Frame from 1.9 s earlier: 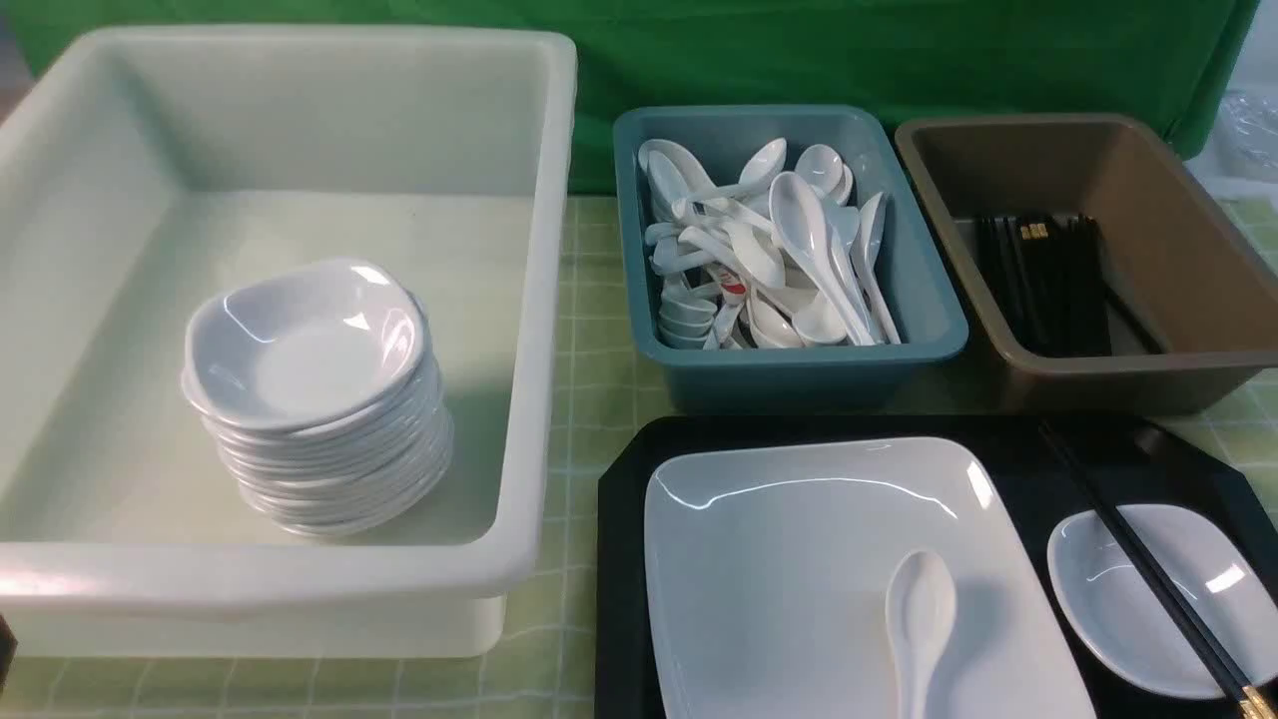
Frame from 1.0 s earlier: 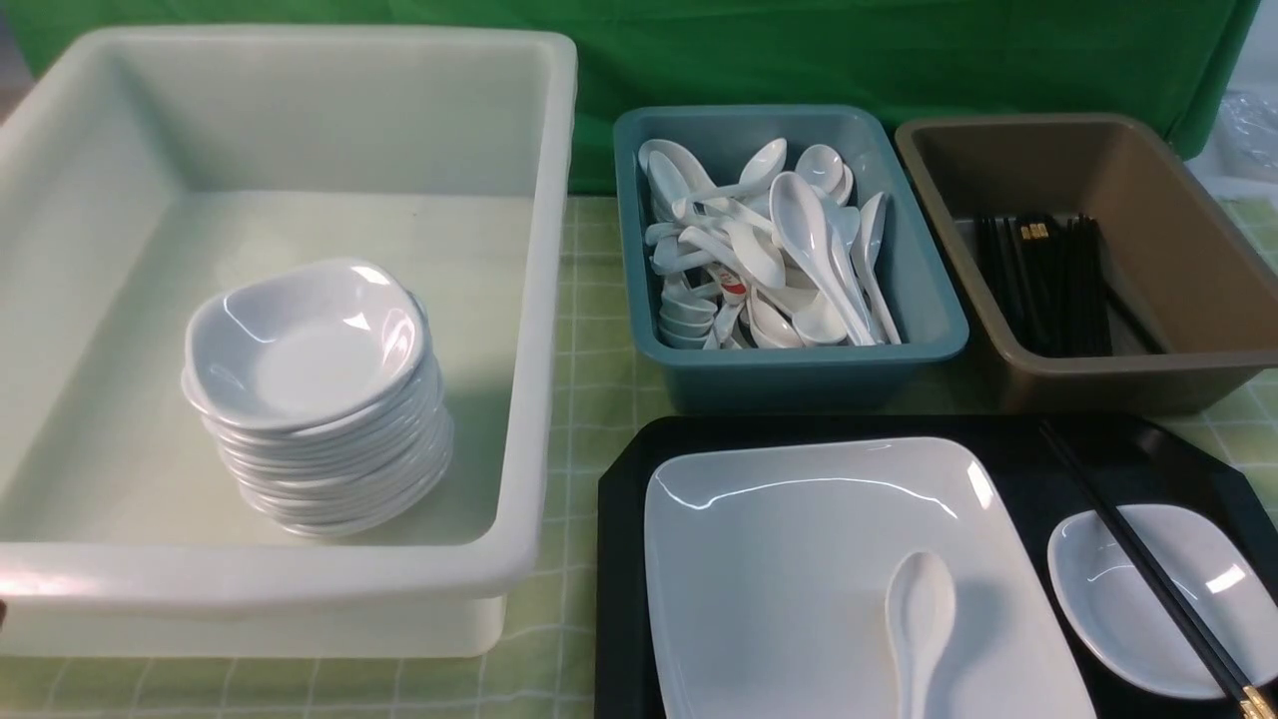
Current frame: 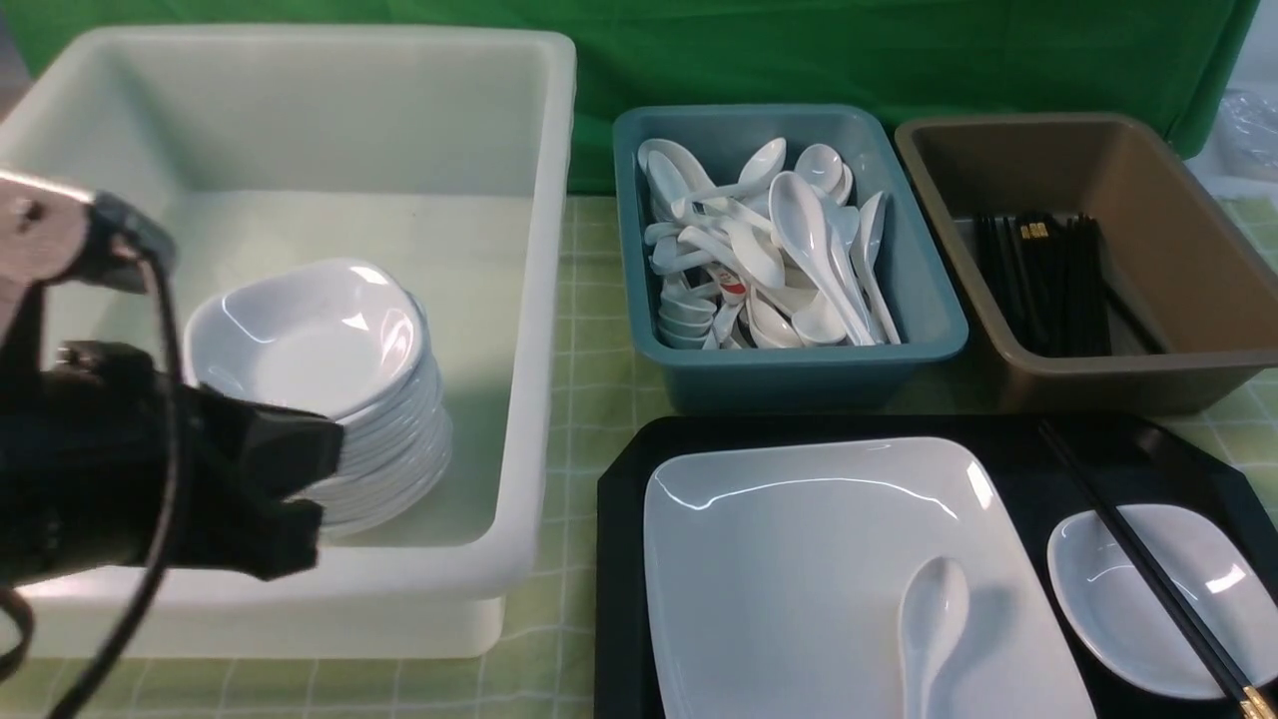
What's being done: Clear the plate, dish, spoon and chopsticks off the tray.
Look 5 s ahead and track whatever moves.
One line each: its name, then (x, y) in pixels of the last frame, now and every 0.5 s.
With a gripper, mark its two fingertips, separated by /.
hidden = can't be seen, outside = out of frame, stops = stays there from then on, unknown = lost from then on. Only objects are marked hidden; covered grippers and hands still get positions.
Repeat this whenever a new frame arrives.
small white dish: (1166, 599) (1166, 599) (1166, 599) (1166, 599) (1166, 599) (1166, 599) (1166, 599) (1166, 599) (1166, 599) (1167, 598) (1094, 561)
black chopsticks with gold ends: (1158, 577) (1158, 577) (1158, 577) (1158, 577) (1164, 577) (1112, 451) (1084, 240) (1066, 278) stops
robot's left gripper: (318, 439)/(320, 440) (440, 433)/(442, 434) (423, 398)/(424, 399) (308, 405)/(310, 407) (308, 408)/(309, 409) (289, 316)/(291, 318) (264, 237)/(266, 239) (278, 290)/(280, 291) (278, 301)/(280, 303) (281, 311)/(283, 312) (284, 326)/(286, 328)
robot's right gripper: outside outside (1170, 487)/(1212, 477) (1136, 543)/(1211, 526) (1141, 554)/(1162, 549) (1119, 546)/(1137, 533) (1130, 65)/(1152, 66) (1069, 157)/(1129, 158) (1150, 575)/(1195, 532) (1076, 649)/(1117, 588) (1073, 622)/(1091, 591)

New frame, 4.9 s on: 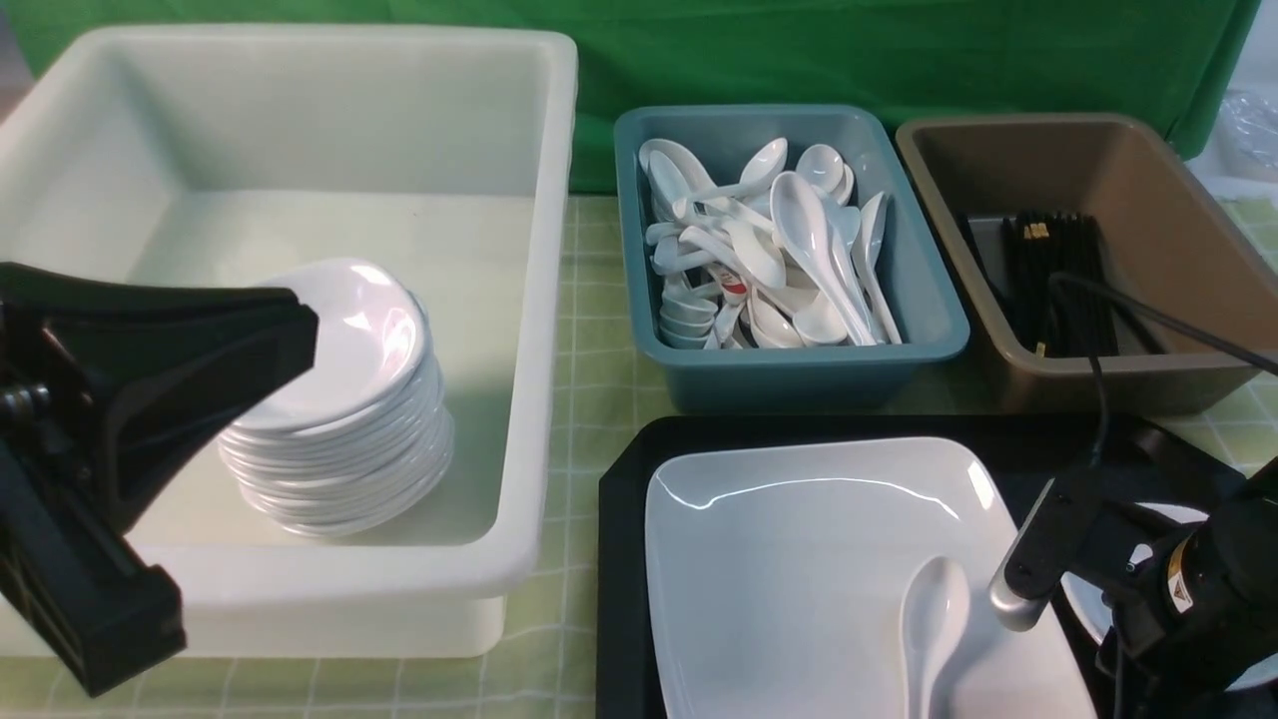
small white dish: (1170, 595) (792, 425) (489, 290) hidden (300, 334) stops
white soup spoon: (931, 645) (931, 645) (931, 645) (931, 645) (931, 645) (931, 645) (931, 645) hidden hidden (867, 126) (771, 280)
robot's left gripper: (284, 326)/(286, 327) (276, 344)/(278, 346) outside outside (86, 447)/(89, 448) (690, 522)/(692, 523) (888, 669)/(937, 706) (869, 666)/(923, 712) (867, 631)/(877, 643) (804, 109)/(827, 125) (749, 174)/(788, 223)
robot's right gripper: (1070, 624)/(1088, 593) (1079, 410)/(1088, 402) (296, 248)/(301, 232) (207, 326)/(214, 256) (557, 161)/(608, 82) outside outside outside outside outside outside

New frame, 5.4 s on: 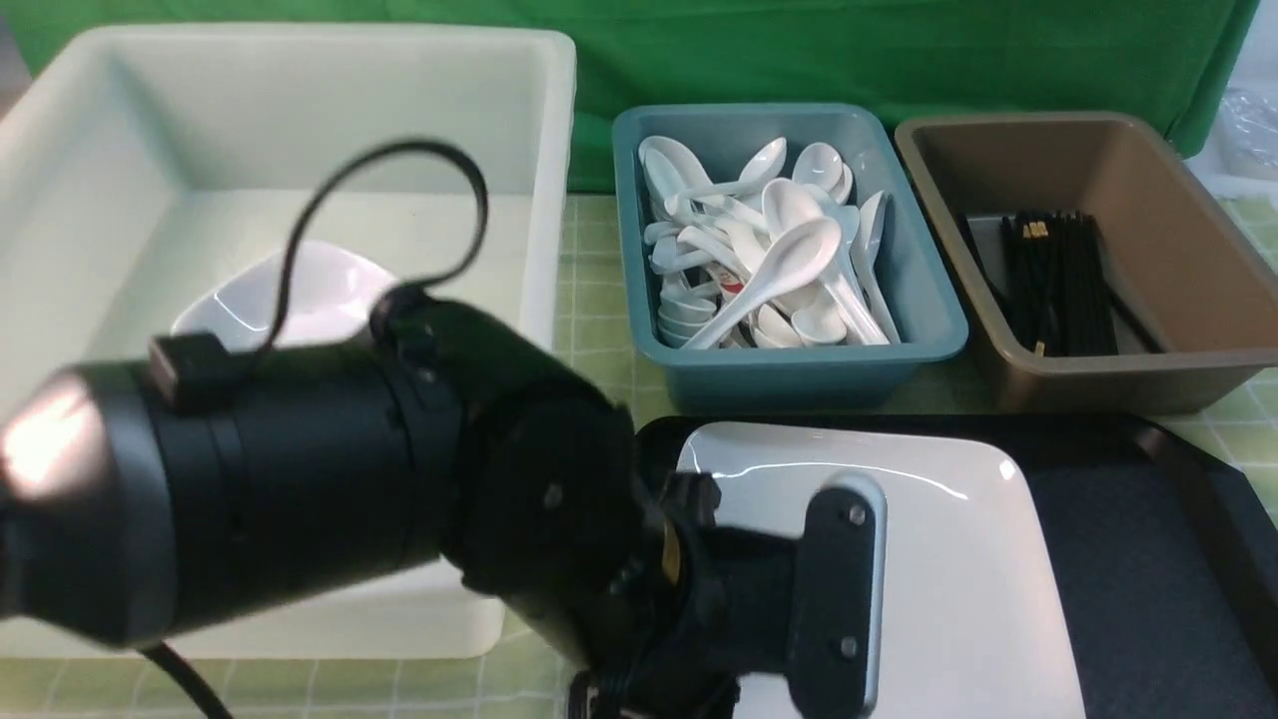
large white square plate: (865, 587) (865, 587) (909, 514) (954, 441) (998, 367) (480, 233) (181, 164) (207, 195) (225, 218) (228, 228) (228, 228)
robot's left gripper: (726, 692)/(724, 708) (729, 684)/outside (725, 699)/outside outside (788, 421)/(790, 432) (303, 43)/(307, 49) (274, 186)/(277, 191) (291, 189)/(294, 192) (304, 213)/(310, 218) (292, 203)/(326, 239) (291, 201)/(326, 238)

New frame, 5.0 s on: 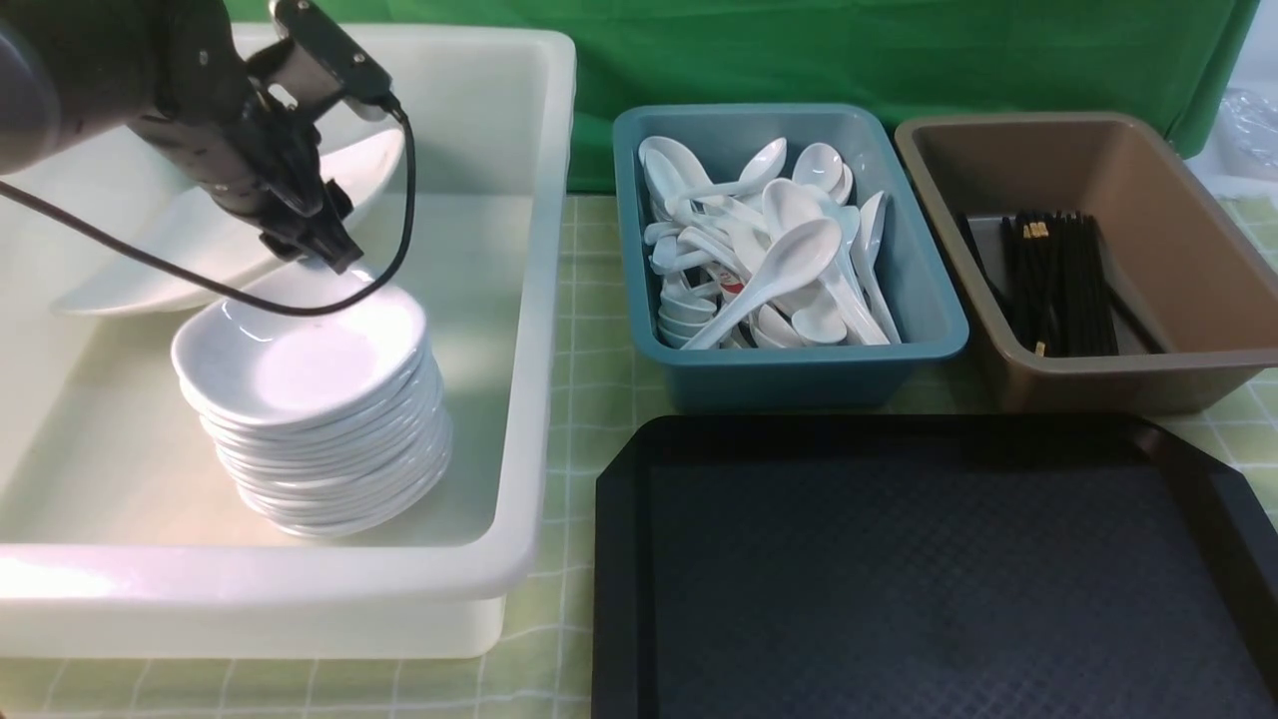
large white square plate: (228, 228) (237, 244) (246, 260) (252, 270) stops
robot's left gripper: (291, 201)/(326, 238) (344, 219)/(349, 223) (308, 107)/(310, 109) (193, 218)/(196, 220) (49, 379)/(55, 382) (25, 384)/(31, 388) (26, 386)/(31, 389) (23, 385)/(29, 389) (21, 385)/(27, 389) outside outside

